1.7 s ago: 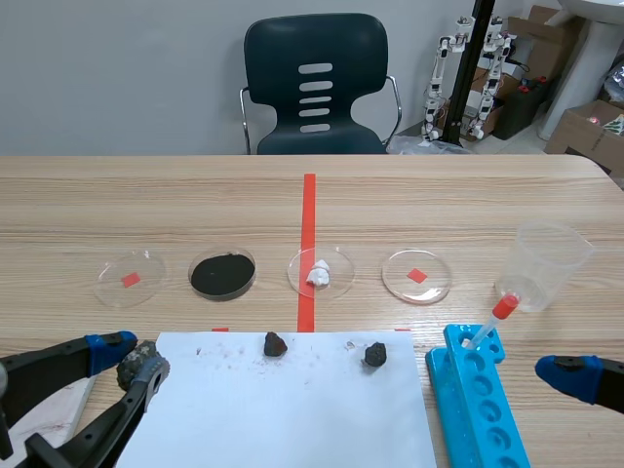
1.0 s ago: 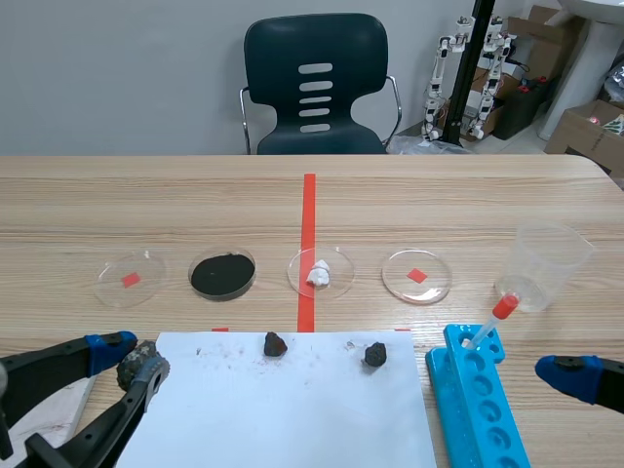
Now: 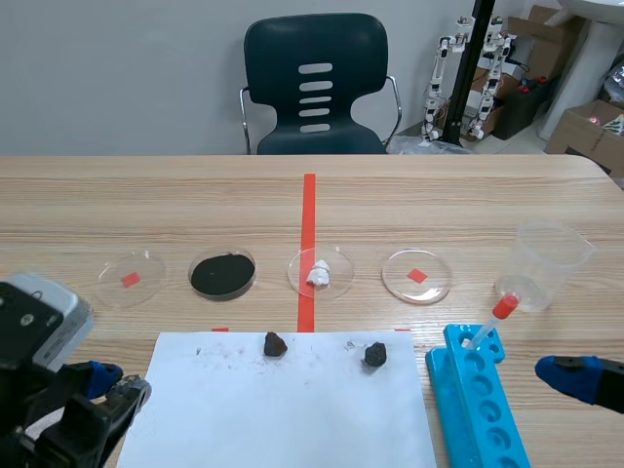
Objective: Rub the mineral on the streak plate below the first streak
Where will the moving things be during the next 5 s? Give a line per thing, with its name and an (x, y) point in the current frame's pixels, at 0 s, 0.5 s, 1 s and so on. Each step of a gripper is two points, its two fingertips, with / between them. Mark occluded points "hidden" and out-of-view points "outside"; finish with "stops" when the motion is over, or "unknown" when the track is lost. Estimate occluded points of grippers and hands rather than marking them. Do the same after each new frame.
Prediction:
robot's left gripper: (118, 381)/(132, 388) (81, 426)/(95, 430) (40, 431)/(54, 432) (25, 432)/(39, 433) (35, 434)/(49, 435) (31, 437)/(45, 437) outside/(3, 435) (37, 429)/(51, 429) (4, 433)/(19, 433) (20, 436)/(34, 436) (38, 436)/(51, 436)

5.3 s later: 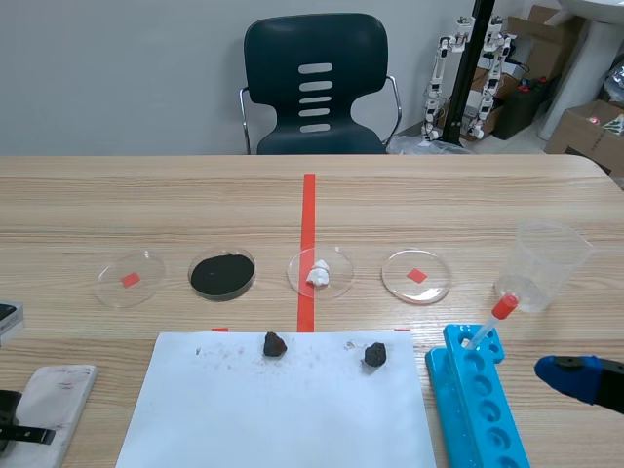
robot's left gripper: outside (34, 433)/(48, 432) (40, 434)/(54, 434) outside/(7, 418) (40, 272)/(56, 273) (104, 308)/(118, 312) (102, 341)/(116, 348) (101, 346)/(115, 353) stops

